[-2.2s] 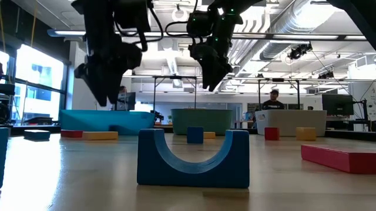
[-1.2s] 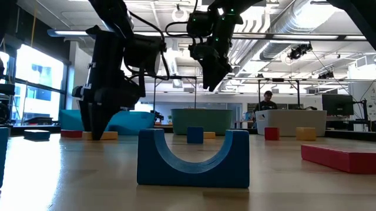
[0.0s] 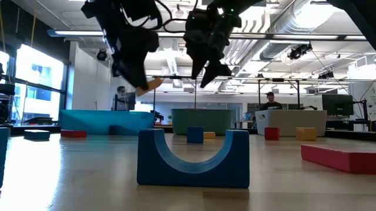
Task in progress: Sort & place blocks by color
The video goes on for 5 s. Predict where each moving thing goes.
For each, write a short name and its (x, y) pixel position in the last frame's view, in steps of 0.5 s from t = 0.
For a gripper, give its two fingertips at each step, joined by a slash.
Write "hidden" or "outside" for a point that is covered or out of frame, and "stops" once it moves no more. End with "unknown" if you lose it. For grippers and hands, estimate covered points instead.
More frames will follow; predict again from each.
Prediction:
long yellow block: (149, 86) (157, 81) (165, 76) (170, 73) (172, 73) (174, 76) (201, 93) (229, 94) (252, 92) (263, 99) (271, 109)
robot's left gripper: (145, 92)/(148, 91) (155, 87)/(155, 86) (162, 83)/(161, 83) (170, 76)/(170, 77) (170, 75)/(170, 77) (170, 75)/(170, 77) (166, 77)/(168, 79) (159, 78)/(163, 81) (148, 84)/(156, 86) (144, 86)/(152, 88) (142, 87)/(151, 88)
robot's right gripper: (193, 79)/(201, 87) (172, 64)/(181, 75) (169, 62)/(179, 73) (170, 63)/(180, 74) (174, 69)/(176, 71) (176, 70)/(178, 72) (204, 88)/(207, 89) (233, 93)/(234, 93) (255, 89)/(256, 88) (270, 92)/(272, 91) (271, 109)/(272, 109)

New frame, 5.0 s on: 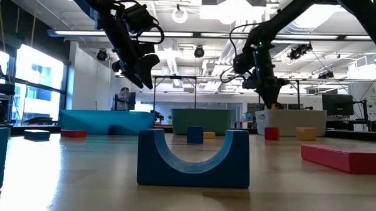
robot's left gripper: (142, 87)/(151, 88) (142, 87)/(151, 88) (142, 87)/(151, 88) (134, 95)/(142, 95) (109, 100)/(113, 102) (101, 99)/(98, 100) (99, 97)/(93, 98) (100, 97)/(94, 98) (104, 97)/(98, 97) stops
robot's right gripper: (271, 109)/(272, 109) (270, 112)/(274, 112) (269, 99)/(274, 99) (260, 83)/(266, 85) (253, 78)/(259, 81) (256, 74)/(262, 76) (273, 55)/(281, 60) (321, 28)/(328, 35) outside outside outside

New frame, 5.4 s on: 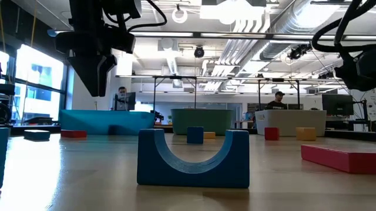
flat red block: hidden hidden hidden (335, 120) (262, 109) (227, 96) (214, 77) (204, 48) (199, 35) (194, 22) (190, 23)
robot's left gripper: (104, 97)/(99, 97) (106, 97)/(100, 97) (109, 96)/(104, 97) (120, 95)/(119, 95) (130, 96)/(134, 96) (135, 96)/(142, 95) (158, 85)/(167, 80) (181, 58)/(187, 48) (189, 40)/(191, 27) (190, 33)/(192, 19) (190, 34)/(192, 19)
robot's right gripper: outside outside outside (306, 117)/(314, 120) (243, 108)/(248, 110) (218, 92)/(221, 95) (208, 72)/(210, 74) (199, 41)/(200, 45) (196, 19)/(195, 23) (191, 14)/(190, 18) (186, 16)/(186, 20)

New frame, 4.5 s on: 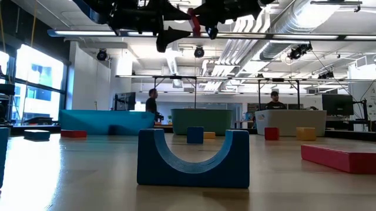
flat red block: (194, 22) (190, 23) (189, 24) (188, 29) (181, 51) (148, 87) (135, 98) (131, 104) hidden hidden hidden
robot's left gripper: (190, 33)/(192, 19) (190, 34)/(192, 19) (190, 33)/(192, 23) (191, 30)/(191, 26) (181, 56)/(183, 53) (146, 90)/(149, 89) (132, 99)/(136, 99) (127, 107)/(133, 106) (127, 107)/(133, 106) (131, 107)/(136, 105) (131, 107)/(137, 105)
robot's right gripper: (191, 14)/(190, 18) (186, 16)/(186, 20) (184, 17)/(184, 22) (184, 17)/(185, 23) (186, 25)/(189, 33) (194, 41)/(196, 46) (193, 66)/(194, 71) (196, 87)/(195, 93) (199, 111)/(195, 115) (204, 135)/(200, 134) (204, 140)/(203, 140)

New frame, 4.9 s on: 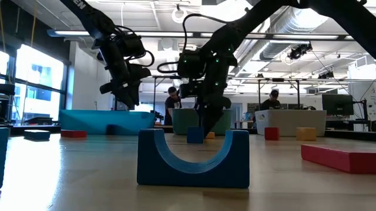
flat yellow block: (203, 135) (202, 126) (219, 110) (244, 94) (266, 101) hidden hidden hidden hidden hidden hidden
robot's left gripper: (131, 107)/(137, 105) (131, 106)/(136, 105) (131, 106)/(136, 105) (131, 106)/(136, 105) (135, 105)/(140, 103) (148, 99)/(153, 97) (151, 99)/(159, 94) (135, 92)/(144, 85) (98, 92)/(106, 85) (75, 90)/(67, 87) (51, 104)/(29, 102)
robot's right gripper: (205, 140)/(203, 140) (203, 128)/(203, 128) (219, 110)/(219, 110) (244, 96)/(246, 95) (265, 102)/(269, 102) (275, 107)/(281, 107) (276, 107)/(282, 106) (276, 107)/(282, 107) (270, 107)/(277, 108) (268, 107)/(275, 109) (265, 105)/(271, 107)

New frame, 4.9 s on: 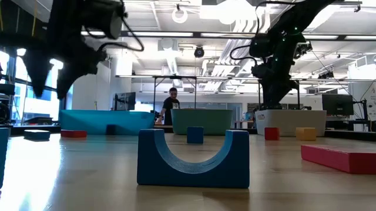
flat blue block: (37, 135) (37, 135) (37, 135) (37, 135) (49, 134) (100, 115) (156, 92) (170, 83) (176, 73) (188, 85) (190, 102)
robot's left gripper: (59, 100)/(39, 97) (53, 114)/(31, 113) (56, 131)/(32, 130) (51, 140)/(31, 141) (49, 137)/(42, 138) (104, 114)/(100, 115) (160, 90)/(162, 90) (174, 76)/(177, 76) (171, 72)/(174, 71) (189, 78)/(191, 77) (189, 101)/(191, 100)
robot's right gripper: (265, 106)/(272, 108) (261, 104)/(267, 106) (260, 104)/(266, 106) (260, 104)/(266, 106) (259, 103)/(265, 105) (247, 84)/(253, 87) (238, 69)/(243, 72) (232, 64)/(237, 67) (233, 63)/(239, 66) (232, 62)/(239, 64) (229, 61)/(235, 66)

